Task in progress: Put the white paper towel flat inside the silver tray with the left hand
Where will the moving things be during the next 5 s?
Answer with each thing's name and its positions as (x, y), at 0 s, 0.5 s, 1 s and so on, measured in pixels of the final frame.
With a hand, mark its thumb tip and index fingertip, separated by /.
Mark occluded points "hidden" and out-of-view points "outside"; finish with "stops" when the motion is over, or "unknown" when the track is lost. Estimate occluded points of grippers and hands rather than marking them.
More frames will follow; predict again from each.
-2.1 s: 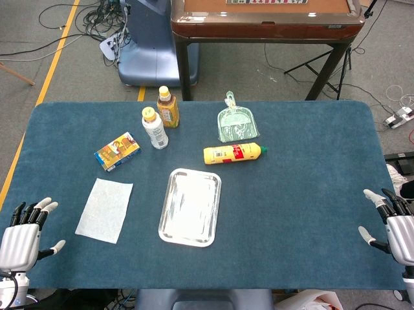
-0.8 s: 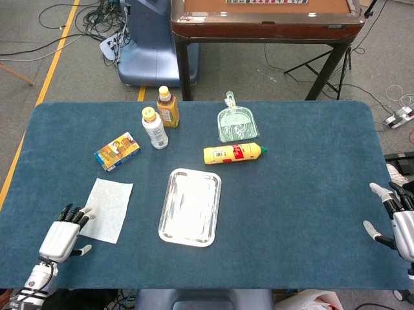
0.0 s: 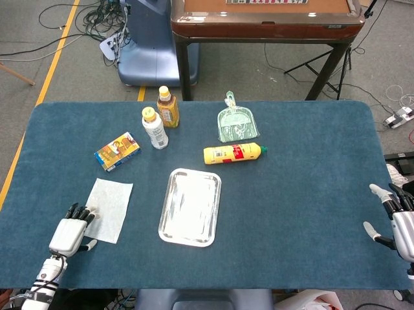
white paper towel: (105, 210) (105, 210) (106, 208) (108, 200) (111, 196) (121, 193) (153, 191) (186, 203) (194, 207) (191, 205) (188, 208)
left robot hand: (96, 241)/(98, 216) (97, 240)/(100, 216) (99, 238)/(101, 215) (100, 228)/(102, 213) (102, 220)/(103, 211) (114, 212)/(115, 206) (149, 207)/(151, 198) (179, 217)/(181, 209) (184, 223)/(185, 215) (178, 222)/(179, 214) (175, 226)/(176, 217)

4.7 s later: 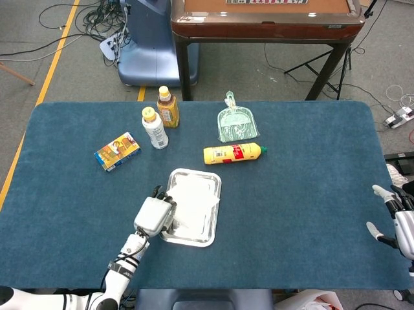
white paper towel: (189, 204) (187, 210) (192, 212) (197, 214) (193, 211) stops
left robot hand: (175, 221)/(175, 212) (175, 229)/(177, 221) (183, 227)/(186, 220) (191, 226)/(193, 219) (192, 231)/(199, 211) (192, 232)/(204, 200) (187, 235)/(200, 199) (183, 229)/(195, 191) (197, 217)/(187, 203) (206, 212)/(198, 197) (214, 208)/(208, 191)

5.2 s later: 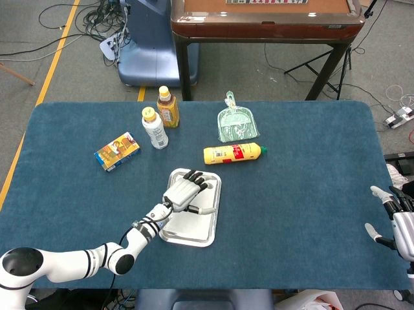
left robot hand: (215, 210)/(212, 187) (215, 211)/(211, 188) (210, 198)/(207, 188) (210, 201)/(208, 187) (204, 199)/(200, 185) (203, 199)/(198, 185) (203, 201)/(199, 186) (204, 197)/(199, 182) (193, 184)/(188, 168) (156, 172)/(153, 154) (113, 183)/(109, 165)

